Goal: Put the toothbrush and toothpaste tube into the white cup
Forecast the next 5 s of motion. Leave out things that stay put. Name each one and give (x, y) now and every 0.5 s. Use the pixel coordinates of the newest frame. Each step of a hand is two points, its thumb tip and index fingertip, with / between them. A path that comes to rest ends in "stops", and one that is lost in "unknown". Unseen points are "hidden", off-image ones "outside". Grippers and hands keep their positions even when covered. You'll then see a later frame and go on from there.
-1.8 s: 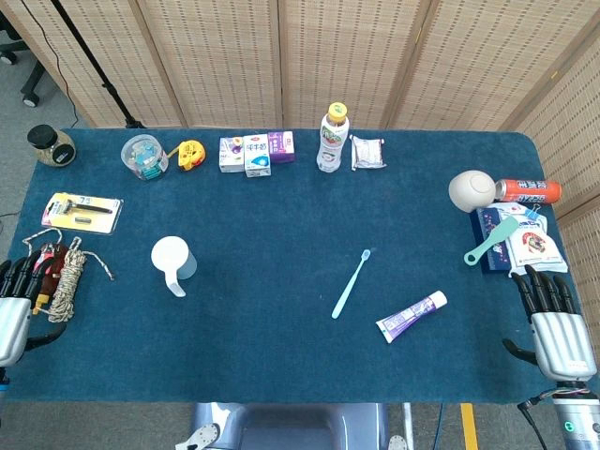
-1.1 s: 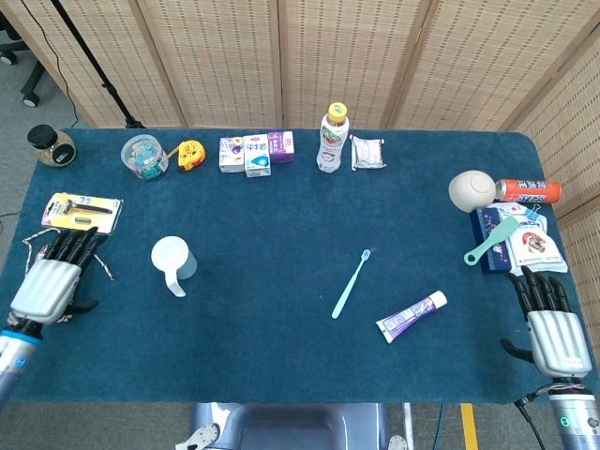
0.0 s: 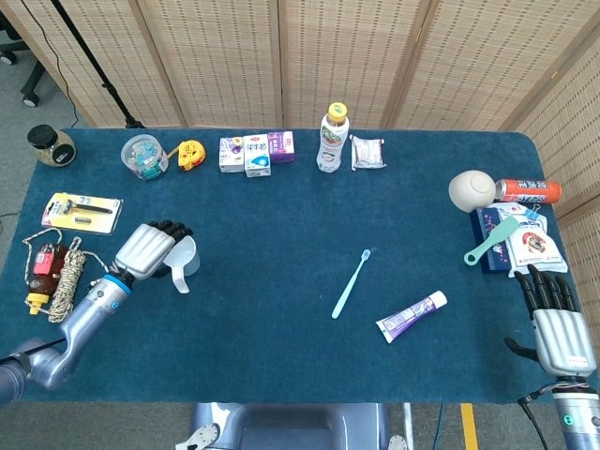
white cup: (179, 259) (223, 255) (261, 251) (270, 249) stops
left hand: (172, 268)/(193, 233) (215, 264)/(237, 229) (253, 260)/(275, 226) (260, 259)/(285, 223) (250, 259)/(278, 215) (161, 269)/(175, 211) (80, 295)/(76, 230) (63, 309)/(55, 244) (68, 310)/(61, 245) (70, 310)/(65, 245) (72, 311)/(67, 247)
right hand: (505, 338)/(516, 272) (507, 337)/(518, 270) (509, 336)/(521, 269) (510, 336)/(522, 269) (506, 337)/(517, 271) (466, 331)/(455, 268) (410, 324)/(377, 271) (375, 304)/(346, 250) (355, 275)/(340, 217) (347, 259)/(340, 201) (360, 258)/(354, 202)

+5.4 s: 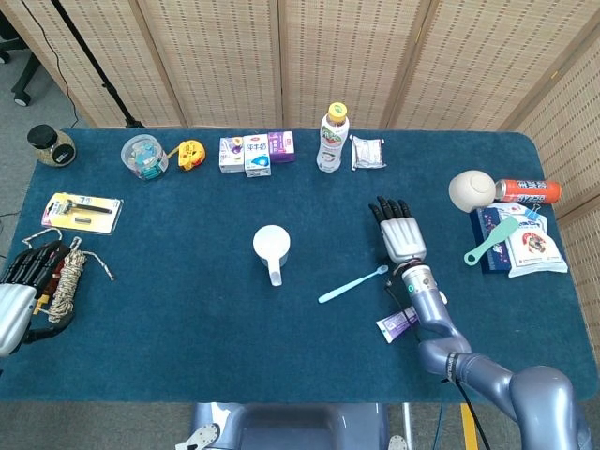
light blue toothbrush: (352, 284) (352, 284) (352, 284) (352, 284) (352, 284) (352, 284) (352, 284) (352, 284) (352, 285) (355, 276) (346, 250)
left hand: (72, 311)/(69, 248) (76, 316)/(75, 251) (77, 317)/(76, 253) (77, 316)/(76, 252) (78, 317)/(78, 253) stops
right hand: (379, 262)/(369, 205) (394, 268)/(384, 217) (379, 288)/(365, 249) (363, 291)/(350, 262) (355, 292)/(346, 272) (350, 295)/(341, 278) (346, 296)/(339, 280) (344, 294)/(338, 282) (343, 293)/(338, 284) (345, 284)/(342, 274) (335, 257)/(332, 245)

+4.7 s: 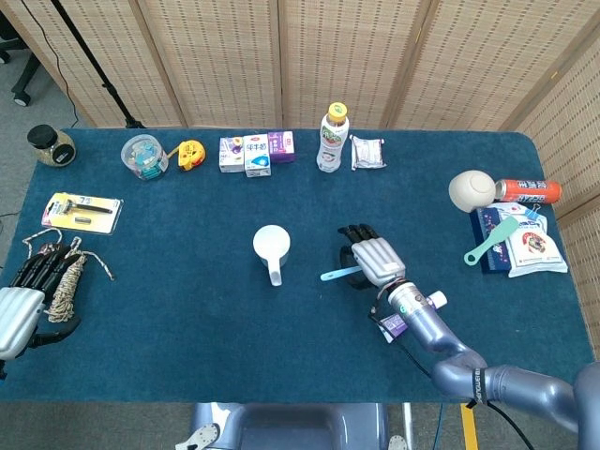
light blue toothbrush: (357, 269) (339, 237) (285, 232) (261, 233) (253, 236) (259, 238) stops
left hand: (80, 317)/(81, 254) (80, 318)/(81, 255) (82, 320)/(83, 257) (82, 321)/(85, 258) (80, 321)/(82, 258) (81, 321)/(84, 258) (83, 322)/(87, 258) (89, 324)/(94, 260) (92, 325)/(98, 262) stops
right hand: (347, 278)/(343, 267) (327, 244)/(324, 231) (274, 233)/(274, 221) (250, 234)/(250, 222) (241, 237)/(242, 224) (249, 244)/(243, 219) (277, 252)/(265, 215) (382, 285)/(359, 242) (434, 310)/(404, 268) (431, 319)/(402, 285) (416, 325)/(393, 297)

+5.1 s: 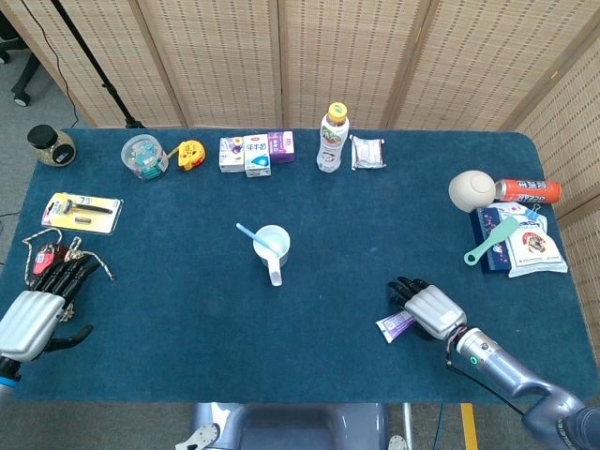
purple toothpaste tube: (411, 316) (411, 316) (411, 317) (402, 311) (382, 289) (336, 245) (284, 229) (275, 217) (276, 209) (277, 215) (272, 221)
right hand: (413, 327)/(391, 300) (404, 332)/(386, 307) (398, 334)/(383, 315) (387, 324)/(376, 304) (365, 301)/(356, 278) (318, 249)/(315, 225) (268, 223)/(270, 201) (262, 212)/(264, 190) (266, 202)/(271, 182) (267, 209)/(272, 189) (263, 215)/(267, 195)

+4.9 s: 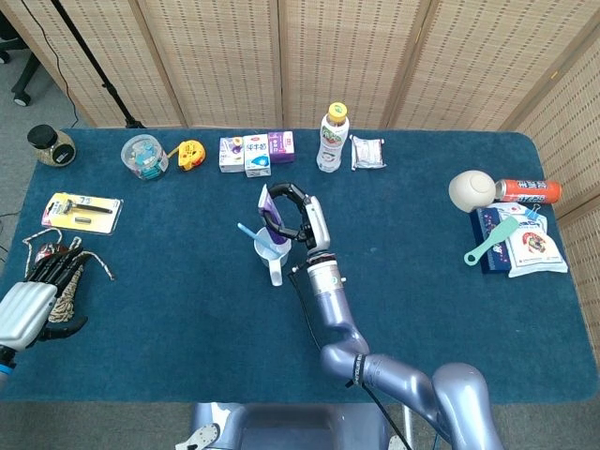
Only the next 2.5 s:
light blue toothbrush: (262, 241) (262, 244) (262, 235) (276, 232) stops
purple toothpaste tube: (273, 219) (269, 226) (262, 231) (268, 237) stops
right hand: (263, 214)/(268, 193) (260, 220)/(263, 201) (253, 230)/(253, 205) (264, 227)/(263, 194) (295, 213)/(283, 181) (337, 206)/(326, 160)

